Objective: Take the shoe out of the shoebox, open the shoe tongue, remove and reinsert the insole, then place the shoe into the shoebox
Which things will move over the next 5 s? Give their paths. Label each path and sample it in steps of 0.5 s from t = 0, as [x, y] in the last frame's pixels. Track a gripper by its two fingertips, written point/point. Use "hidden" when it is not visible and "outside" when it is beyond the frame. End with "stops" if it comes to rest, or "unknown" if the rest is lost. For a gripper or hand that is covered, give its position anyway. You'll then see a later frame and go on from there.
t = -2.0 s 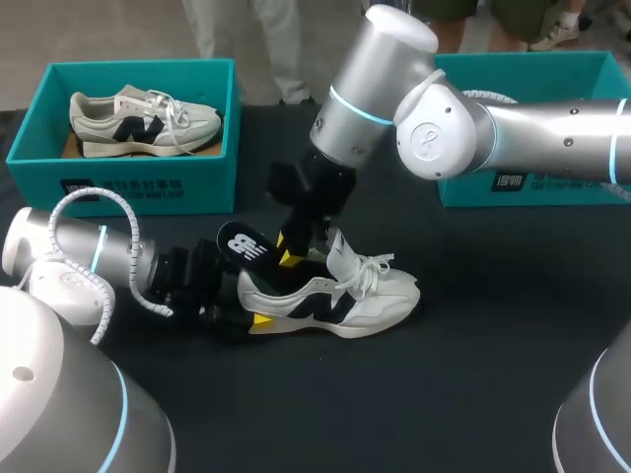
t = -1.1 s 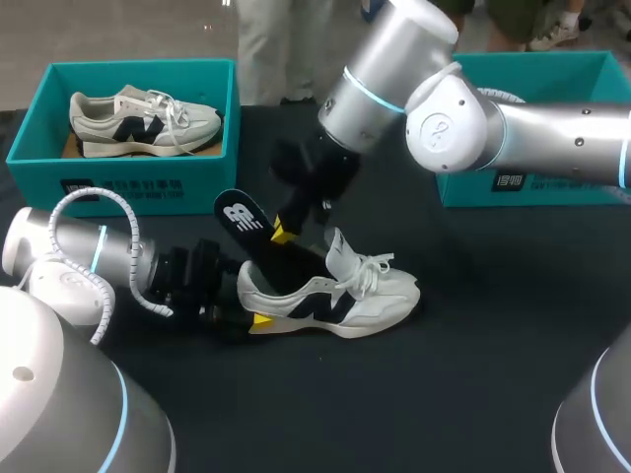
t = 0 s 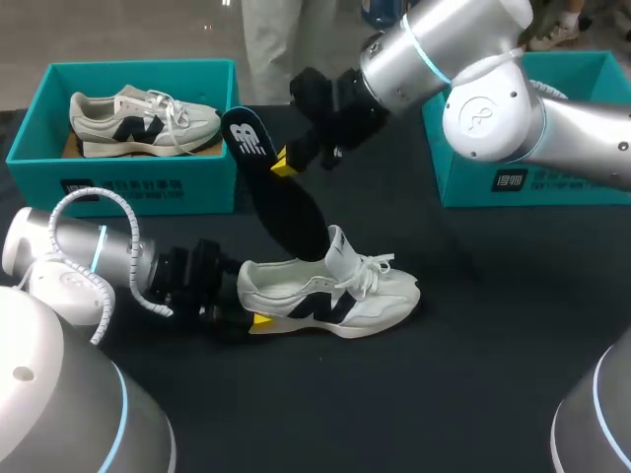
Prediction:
black insole: [278, 189] [277, 174] [293, 154] [298, 156] [303, 158] [331, 156] [353, 158] [367, 156] [373, 155] stops
robot's right gripper: [274, 170]/[274, 170] [275, 164]/[275, 163] [293, 139]/[293, 139] [299, 142]/[299, 142] [307, 141]/[307, 140] [329, 134]/[329, 134] [358, 135]/[358, 135] [376, 135]/[376, 134] [381, 134]/[381, 134] stops

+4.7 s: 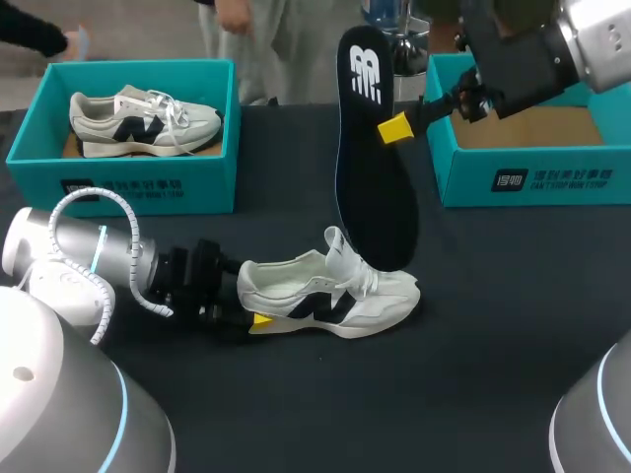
robot's left gripper: [272, 285]/[271, 321] [272, 285]/[271, 321] [272, 283]/[271, 323] [267, 282]/[266, 322] [264, 280]/[263, 320] [261, 271]/[261, 314] [258, 256]/[257, 300] stops

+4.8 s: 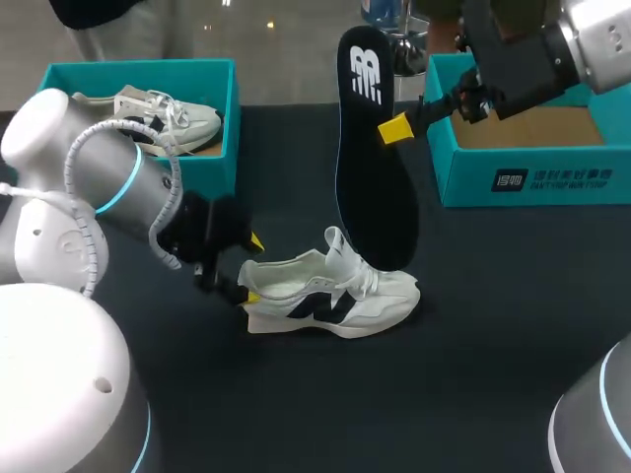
robot's left gripper: [258, 257]/[256, 301] [252, 252]/[251, 294] [250, 251]/[247, 293] [244, 257]/[241, 300] [245, 250]/[244, 293] [248, 248]/[246, 291] [248, 248]/[246, 291] [260, 244]/[260, 287] [284, 230]/[285, 270] [308, 236]/[307, 274] [317, 241]/[317, 277]

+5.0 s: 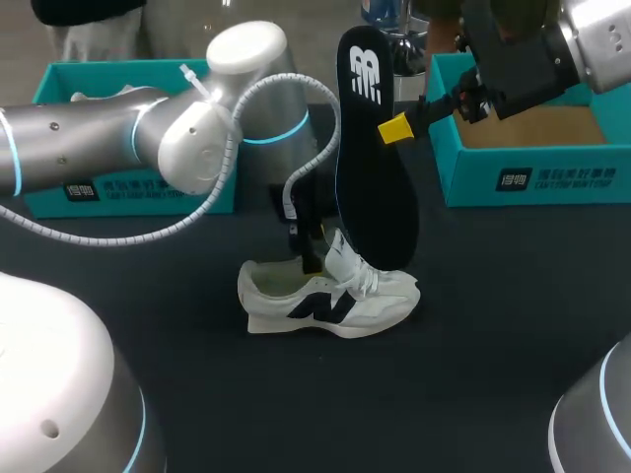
white sneaker: [329, 295] [329, 295] [328, 295] [325, 292] [317, 282] [304, 279] [298, 277] [302, 280] [308, 275] [318, 282] [321, 289]
robot's left gripper: [317, 241]/[317, 277] [319, 260]/[318, 273] [317, 268]/[317, 270] [315, 269]/[315, 271] [310, 257]/[309, 259] [304, 250]/[302, 251] [302, 251]/[300, 251] [306, 255]/[303, 255] [314, 252]/[312, 252] [328, 261]/[325, 260] [347, 273]/[325, 267]

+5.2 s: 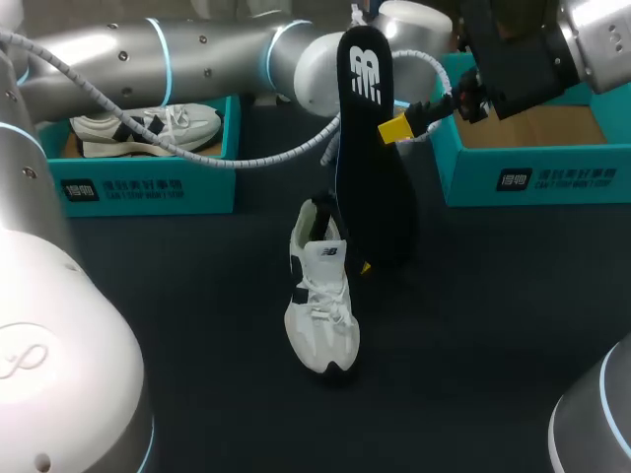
black insole: [375, 156] [375, 156] [375, 156] [374, 153] [378, 139] [398, 126] [404, 121] [410, 116] [395, 113] [381, 114] [386, 106]
robot's left gripper: [357, 270]/[320, 262] [368, 240]/[316, 240] [354, 215]/[301, 224] [345, 207]/[295, 224] [349, 181]/[306, 210] [340, 138]/[308, 180] [329, 115]/[312, 162] [329, 105]/[324, 152] [332, 96]/[334, 143] [371, 78]/[372, 126] [366, 49]/[369, 101]
robot's right gripper: [383, 135]/[383, 135] [383, 135]/[383, 135] [383, 135]/[383, 135] [383, 135]/[383, 135] [388, 114]/[388, 114] [417, 105]/[417, 105] [429, 97]/[429, 97] [425, 89]/[426, 89] [413, 88]/[413, 88] [388, 87]/[388, 87] [390, 92]/[390, 92]

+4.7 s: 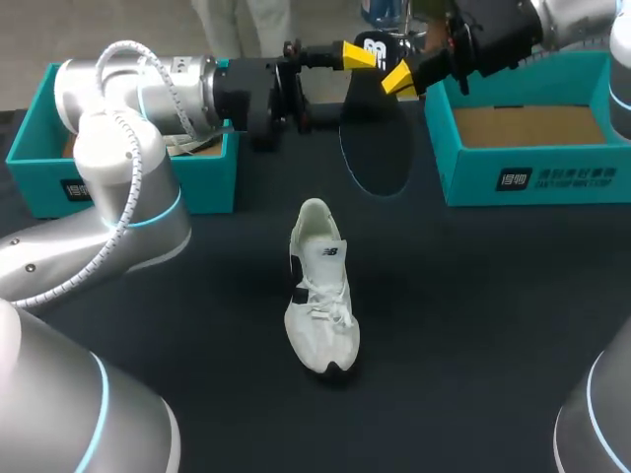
black insole: [377, 115] [391, 101] [393, 100] [402, 94] [401, 94] [400, 101] [395, 104] [397, 103] [404, 104] [410, 118] [373, 146]
robot's left gripper: [373, 67]/[375, 116] [373, 41]/[375, 95] [388, 29]/[386, 84] [393, 40]/[390, 93] [403, 74]/[400, 123] [390, 84]/[389, 121] [387, 91]/[387, 107] [400, 95]/[400, 98] [400, 100]/[400, 103] [418, 113]/[418, 116] [389, 135]/[389, 138]
robot's right gripper: [384, 89]/[385, 90] [392, 90]/[392, 91] [400, 79]/[400, 80] [411, 67]/[412, 67] [410, 64]/[410, 65] [411, 72]/[411, 73] [405, 75]/[405, 75] [404, 73]/[405, 75] [411, 58]/[422, 89] [428, 63]/[442, 102] [432, 68]/[446, 106]

